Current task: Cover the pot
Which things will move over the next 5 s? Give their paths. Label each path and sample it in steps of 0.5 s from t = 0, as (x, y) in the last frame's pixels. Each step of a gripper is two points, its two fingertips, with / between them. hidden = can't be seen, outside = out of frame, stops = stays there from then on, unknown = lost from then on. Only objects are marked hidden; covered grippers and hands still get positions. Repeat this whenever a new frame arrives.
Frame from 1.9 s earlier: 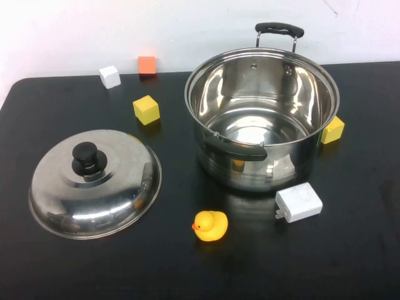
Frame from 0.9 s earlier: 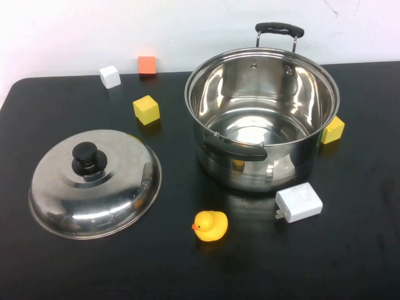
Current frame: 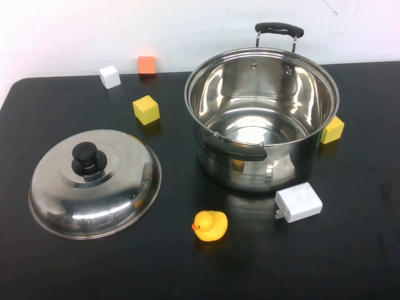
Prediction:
steel lid with black knob: (95, 184) (95, 184) (95, 184) (95, 184) (96, 184) (101, 185) (98, 141) (167, 67) (255, 56) (262, 82) (265, 87)
robot's left gripper: outside outside outside outside (57, 120)/(89, 121) (96, 142)/(114, 145) (83, 117)/(103, 119) outside (260, 10)/(280, 17) (266, 31)/(286, 37) (273, 41)/(293, 48)

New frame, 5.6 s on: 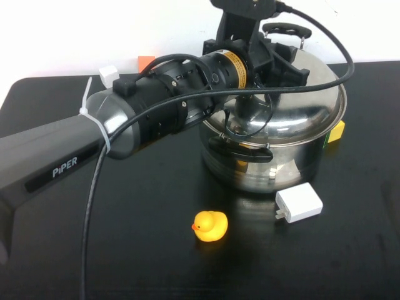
robot's left gripper: (273, 47)/(294, 52) (270, 46)/(297, 52) outside outside outside outside outside outside outside outside outside

